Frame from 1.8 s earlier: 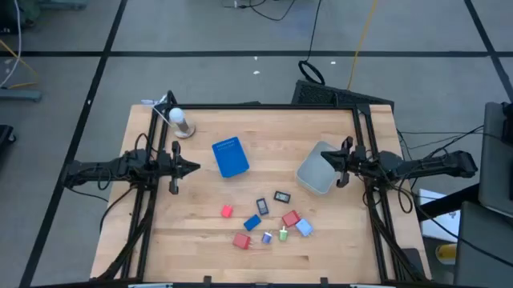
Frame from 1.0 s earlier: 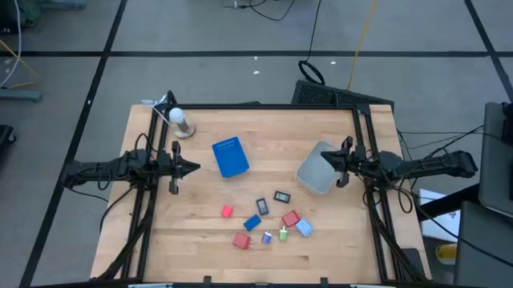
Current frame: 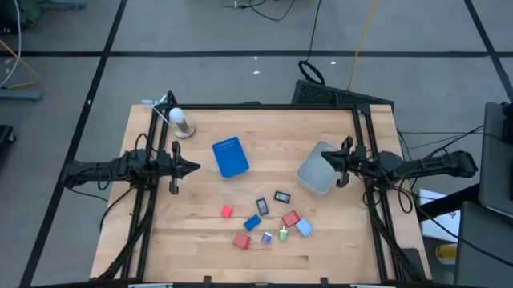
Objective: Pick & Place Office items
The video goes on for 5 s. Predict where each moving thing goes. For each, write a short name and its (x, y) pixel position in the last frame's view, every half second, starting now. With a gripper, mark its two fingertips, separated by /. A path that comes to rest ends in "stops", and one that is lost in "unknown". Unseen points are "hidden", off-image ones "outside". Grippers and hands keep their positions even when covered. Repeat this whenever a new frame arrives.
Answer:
robot's right gripper: (321, 154)/(321, 154) (321, 154)/(321, 154) (321, 154)/(321, 154) (321, 154)/(321, 154) (319, 158)/(319, 158) (314, 169)/(314, 169) (314, 175)/(314, 175) (311, 173)/(311, 173) (307, 178)/(307, 178) (303, 194)/(303, 193) (310, 211)/(310, 210)

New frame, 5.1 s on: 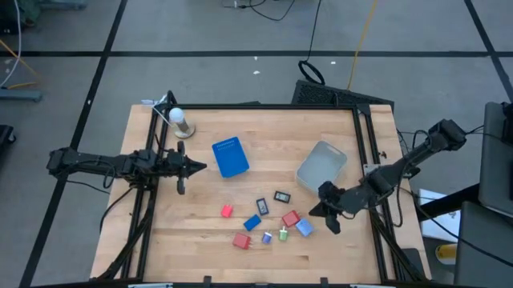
light blue charger plug: (305, 227) (305, 227) (305, 227) hidden hidden hidden hidden (299, 220) (302, 203) (318, 183) (323, 176)
robot's right gripper: (310, 215)/(310, 215) (305, 224)/(305, 224) (304, 234)/(311, 226) (301, 231)/(310, 223) (299, 229)/(308, 220) (302, 229)/(309, 220) (301, 228)/(306, 219) (295, 231)/(296, 219) (302, 209)/(302, 195) (321, 187)/(321, 175) (322, 185)/(322, 174)

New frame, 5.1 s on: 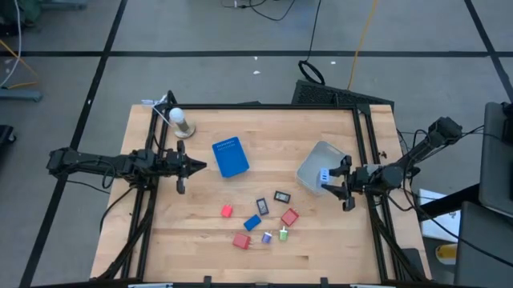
light blue charger plug: (324, 176) (324, 172) (317, 169) (311, 166) (312, 162) (317, 163) hidden hidden hidden hidden hidden
robot's right gripper: (322, 185)/(322, 174) (322, 181)/(323, 170) (320, 171)/(323, 161) (311, 173)/(314, 163) (309, 166)/(314, 158) (314, 169)/(320, 162) (317, 172)/(324, 165) (317, 174)/(323, 167) (315, 176)/(323, 165) (318, 158)/(326, 150) (317, 163)/(317, 158)

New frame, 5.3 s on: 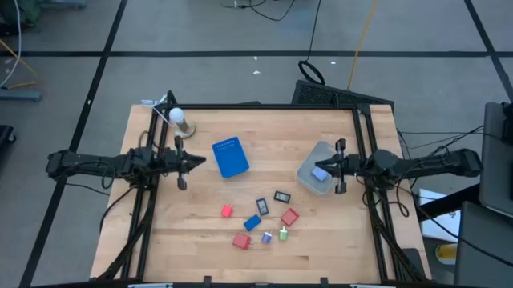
robot's left gripper: (206, 157)/(206, 158) (205, 147)/(206, 149) (206, 149)/(206, 151) (207, 152)/(207, 153) (224, 161)/(224, 161) (257, 178)/(258, 180) (262, 195)/(264, 208) (262, 191)/(265, 211) (261, 194)/(265, 214) (260, 190)/(264, 209) (261, 185)/(260, 204)

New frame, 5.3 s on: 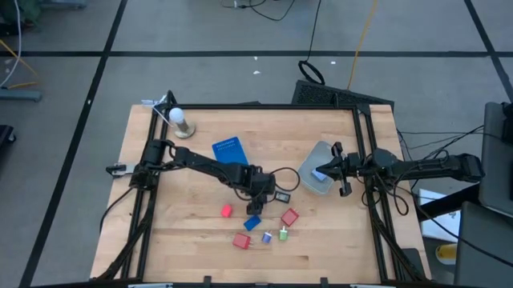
dark rectangular eraser: hidden hidden (261, 195) (231, 182) (206, 168) (199, 163) (199, 160) (200, 160) (199, 155) (202, 145) (217, 145)
robot's left gripper: (260, 188)/(260, 204) (261, 190)/(260, 204) (260, 185)/(257, 203) (224, 164)/(224, 183) (207, 162)/(208, 179) (199, 154)/(200, 171) (199, 152)/(202, 168) (201, 154)/(203, 169) (199, 148)/(203, 163) (198, 134)/(205, 146) (215, 136)/(224, 147)

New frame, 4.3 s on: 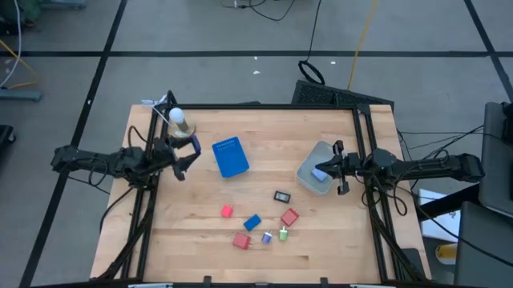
dark rectangular eraser: (196, 145) (211, 145) (223, 148) (228, 151) hidden hidden hidden hidden hidden hidden (232, 159)
robot's left gripper: (196, 139)/(201, 151) (208, 133)/(218, 145) (222, 145)/(230, 157) (226, 149)/(233, 160) (228, 147)/(233, 160) (228, 151)/(233, 164) (228, 151)/(234, 166) (226, 143)/(233, 158) (224, 152)/(226, 159) (215, 159)/(215, 160) (211, 164)/(211, 165)

